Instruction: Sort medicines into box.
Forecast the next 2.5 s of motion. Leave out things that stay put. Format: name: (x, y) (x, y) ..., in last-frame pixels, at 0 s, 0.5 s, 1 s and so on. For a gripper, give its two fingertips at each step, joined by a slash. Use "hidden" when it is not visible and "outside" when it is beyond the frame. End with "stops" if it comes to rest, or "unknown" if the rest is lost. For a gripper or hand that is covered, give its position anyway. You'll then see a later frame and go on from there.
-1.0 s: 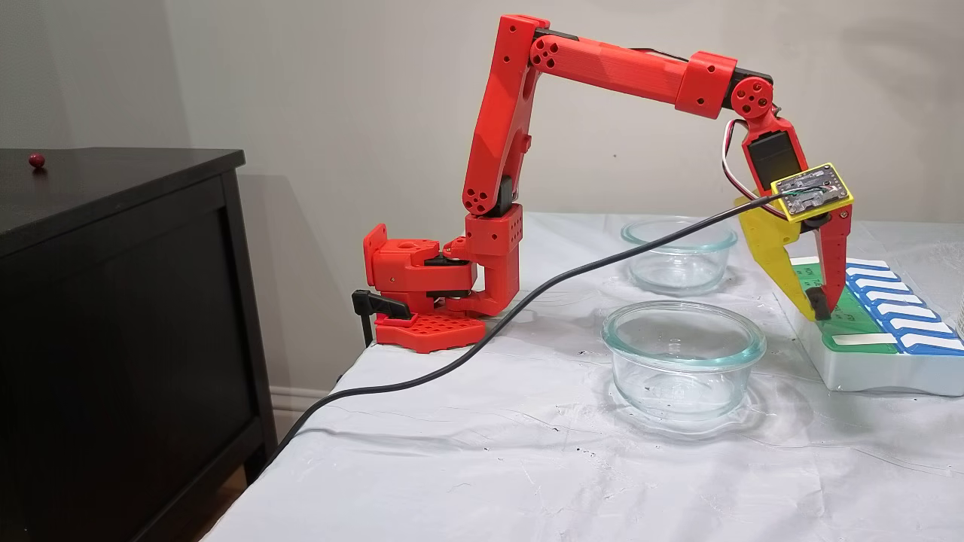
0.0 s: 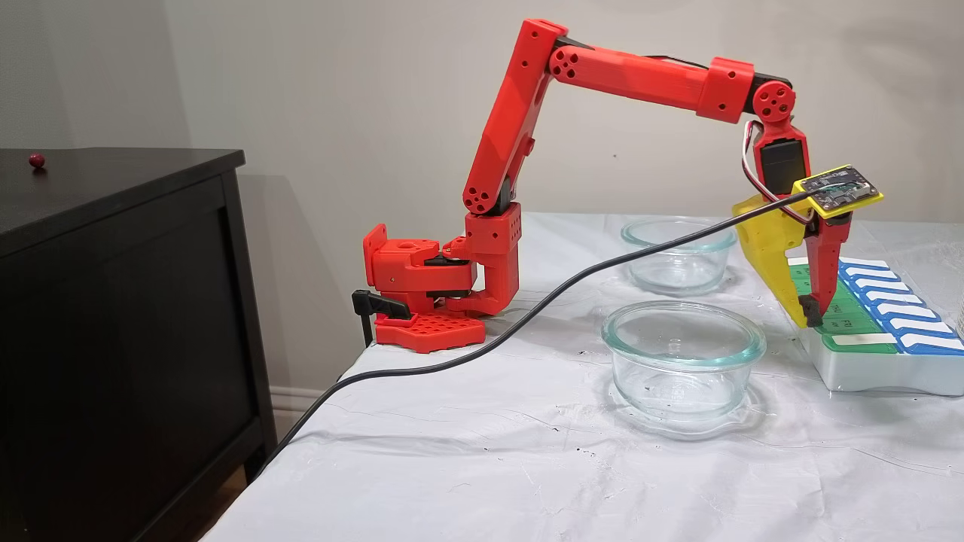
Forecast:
red and yellow gripper: (806, 328)/(818, 325) (753, 288)/(765, 282) (678, 274)/(690, 266) (601, 311)/(613, 306) (589, 319)/(601, 314) (590, 318)/(602, 313)

